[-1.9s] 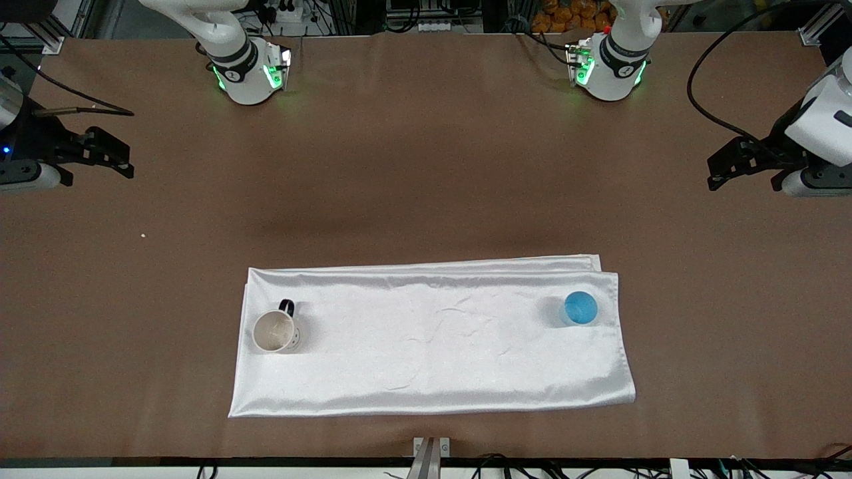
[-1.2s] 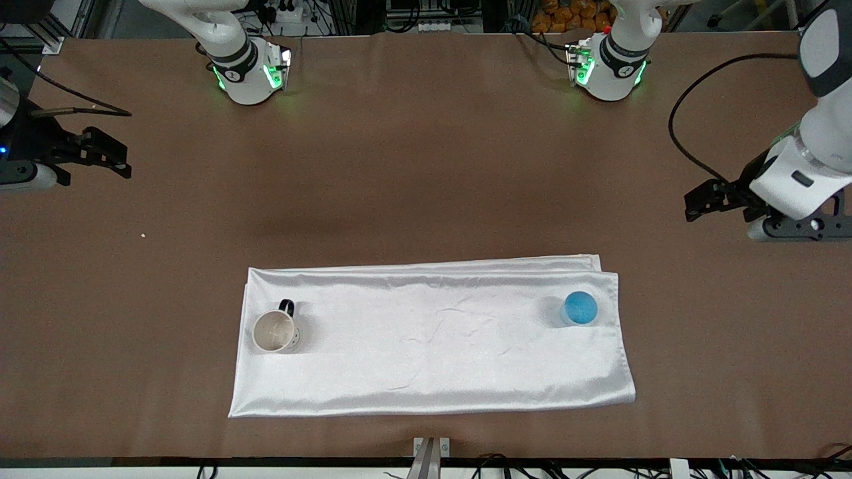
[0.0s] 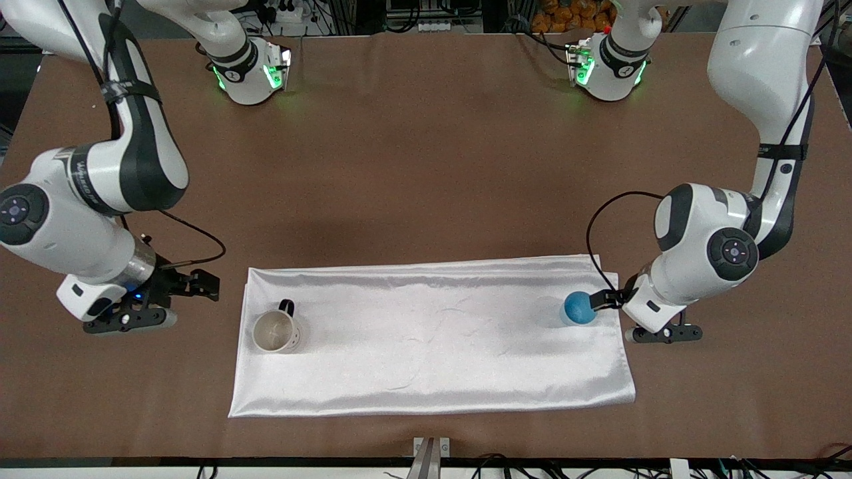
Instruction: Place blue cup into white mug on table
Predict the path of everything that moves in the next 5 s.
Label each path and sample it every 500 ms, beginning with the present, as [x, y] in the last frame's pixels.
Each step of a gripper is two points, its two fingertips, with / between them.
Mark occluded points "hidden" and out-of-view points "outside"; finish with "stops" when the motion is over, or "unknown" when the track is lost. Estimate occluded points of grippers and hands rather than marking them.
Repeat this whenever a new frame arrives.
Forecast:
white mug: [276, 330] [276, 330] [276, 330] [276, 330] [277, 331] [280, 342] [285, 336] [296, 323] [328, 282] [357, 245] [375, 226]
blue cup: [579, 309] [579, 309] [579, 309] [579, 309] [583, 309] [595, 307] [591, 287] [583, 268] [563, 252] [547, 239] [548, 239]
robot's left gripper: [596, 308]/[635, 306] [583, 311]/[619, 308] [573, 309]/[610, 305] [583, 309]/[601, 307] [594, 310]/[595, 310] [608, 309]/[609, 309] [606, 289]/[608, 289] [602, 270]/[603, 270] [583, 250]/[585, 250] [560, 239]/[561, 239] [557, 238]/[559, 238]
robot's right gripper: [170, 303]/[215, 296] [216, 303]/[256, 303] [257, 292]/[294, 293] [265, 303]/[300, 304] [269, 313]/[304, 314] [278, 322]/[296, 323] [286, 323]/[290, 323] [296, 301]/[300, 301] [309, 262]/[312, 262] [368, 222]/[371, 222] [395, 197]/[398, 197]

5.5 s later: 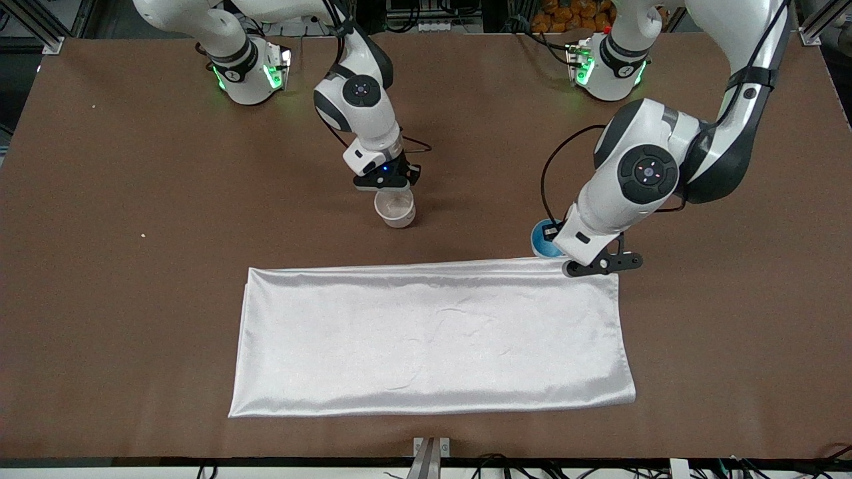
blue cup: [549, 239] [547, 236] [545, 232] [509, 214] [442, 184] [395, 170] [393, 190] [392, 199] stops
robot's left gripper: [563, 240]/[565, 240] [564, 238]/[565, 238] [565, 234]/[567, 234] [538, 218]/[540, 218] [459, 185]/[461, 185] [410, 172]/[412, 172] [404, 182]/[406, 183] [405, 193]/[406, 193] [399, 201]/[415, 202] [417, 220]/[460, 220] [529, 230]/[580, 227]
robot's right gripper: [399, 188]/[403, 188] [395, 187]/[408, 190] [370, 176]/[406, 184] [255, 236]/[295, 239] [185, 253]/[225, 253] [182, 234]/[223, 234] [162, 219]/[205, 217] [127, 204]/[175, 202] [74, 177]/[130, 174] [63, 189]/[120, 185] [59, 202]/[117, 199]

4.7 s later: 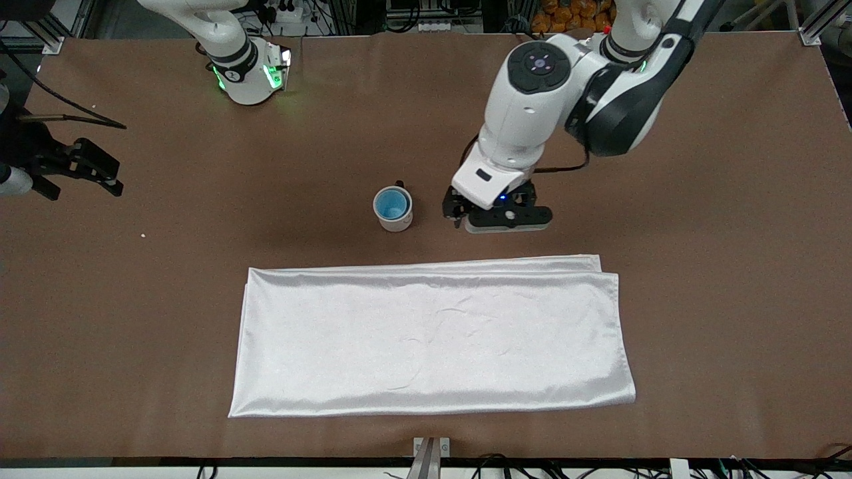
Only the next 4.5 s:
robot's left gripper: [458, 225]/[504, 222] [570, 233]/[622, 228] [630, 233]/[683, 224] [674, 235]/[730, 227] [715, 231]/[770, 224] [712, 225]/[768, 222] [715, 224]/[771, 221] [718, 212]/[775, 209] [726, 199]/[786, 195] [726, 191]/[786, 187]

